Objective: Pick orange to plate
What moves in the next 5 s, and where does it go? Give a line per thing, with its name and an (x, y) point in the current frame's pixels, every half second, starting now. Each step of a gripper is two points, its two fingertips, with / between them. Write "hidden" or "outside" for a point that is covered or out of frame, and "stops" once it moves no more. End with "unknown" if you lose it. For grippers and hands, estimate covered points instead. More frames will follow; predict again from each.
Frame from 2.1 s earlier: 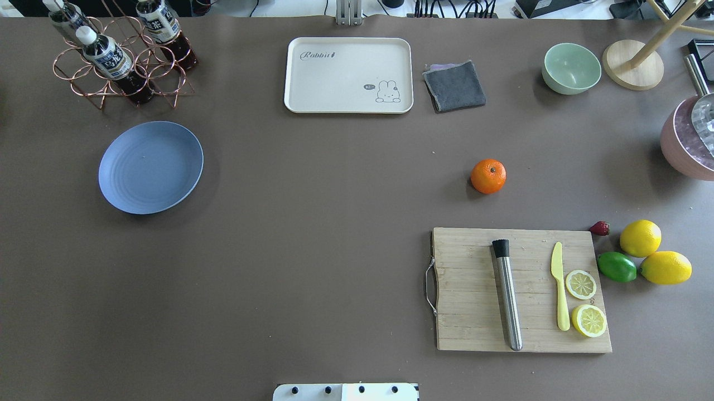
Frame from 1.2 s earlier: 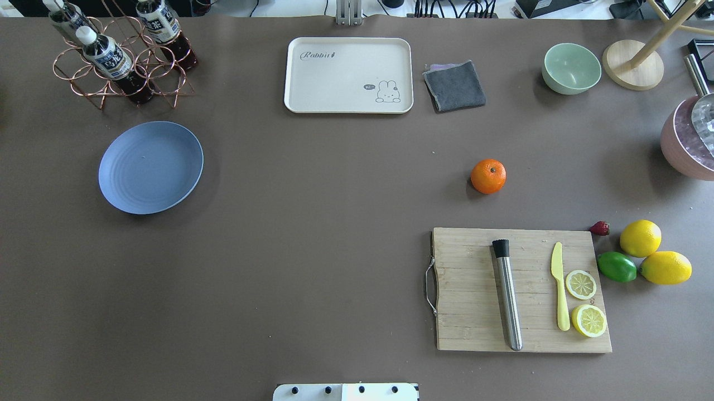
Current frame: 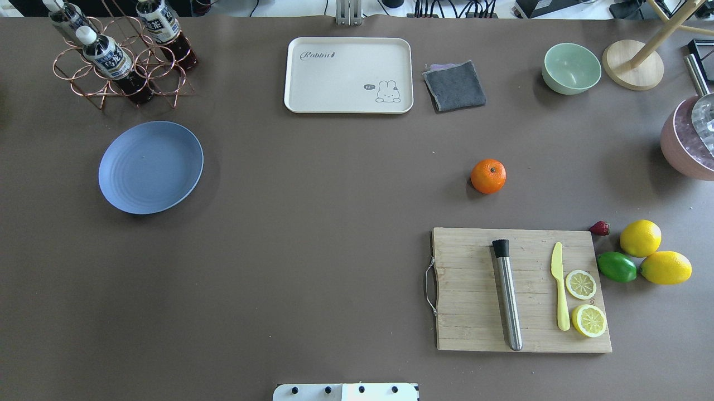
robot's left gripper: outside outside outside outside outside outside outside outside outside outside (24, 135)/(59, 135)

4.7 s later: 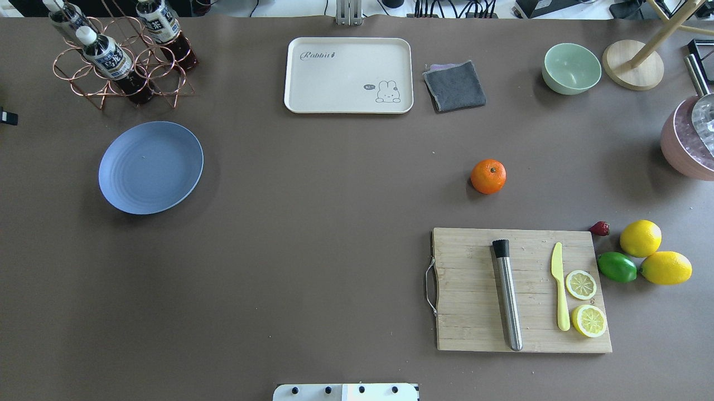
blue plate: (151, 167) (151, 167) (151, 167) (151, 167) (154, 166) (165, 156) (196, 137) (262, 159) (327, 181) (348, 188) (349, 188)
robot's left gripper: outside/(18, 120) (47, 146)/(82, 145) (85, 165)/(118, 164) (99, 171)/(126, 171) (113, 169)/(115, 169) (116, 153)/(118, 153) (146, 140)/(148, 139) (238, 174)/(240, 173) (293, 197)/(294, 196) (301, 196)/(302, 195) (284, 190)/(312, 180)
robot's right gripper: outside (700, 105)/outside (673, 108)/outside (659, 109)/(703, 117) (660, 111)/(704, 120) (657, 108)/(701, 116) (604, 109)/(648, 116) (528, 122)/(571, 129) (490, 140)/(532, 146) (478, 153)/(520, 159) (473, 165)/(515, 169)

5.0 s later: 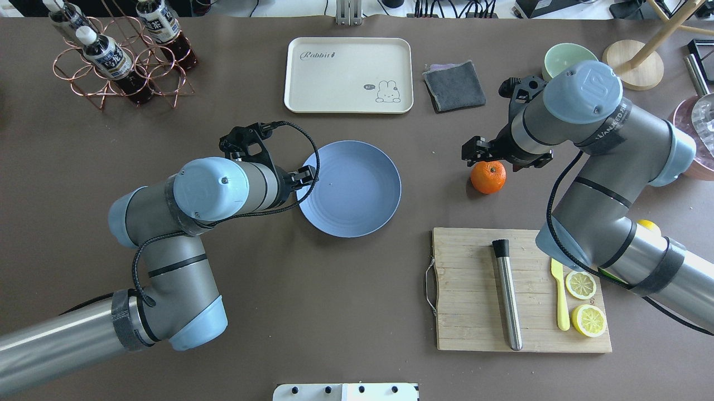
orange: (488, 176) (488, 176) (488, 177) (484, 174) (454, 162) (409, 160) (372, 176) (360, 189) (352, 194) stops
robot's left gripper: (284, 190)/(311, 180) (277, 190)/(315, 176) (277, 190)/(315, 175) (276, 186)/(314, 172) (245, 165)/(285, 157) (200, 153)/(241, 148) (180, 148)/(221, 142) (178, 148)/(219, 142) (177, 148)/(218, 143) (171, 157)/(212, 152) (129, 163)/(169, 160)
robot's right gripper: (473, 164)/(515, 169) (478, 169)/(518, 172) (475, 173)/(514, 176) (472, 175)/(503, 177) (442, 156)/(473, 158) (391, 158)/(425, 159) (357, 175)/(389, 175) (347, 191)/(379, 190) (334, 194)/(372, 194) (326, 181)/(367, 185) (383, 163)/(430, 165)

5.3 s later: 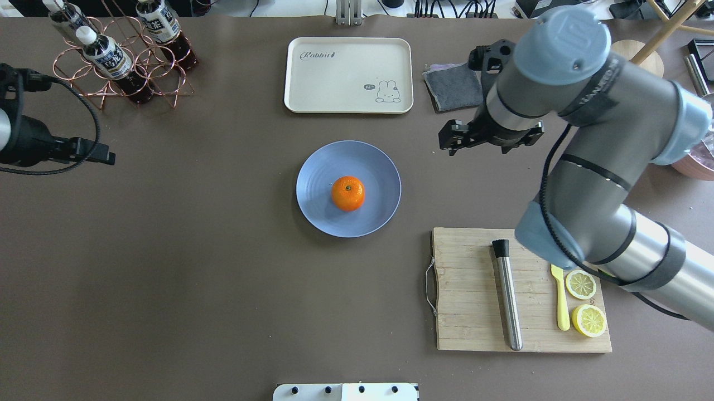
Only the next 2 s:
robot's left gripper: (72, 157)/(114, 158) outside outside outside outside
robot's right gripper: (455, 153)/(504, 151) (625, 136)/(673, 127) outside outside outside

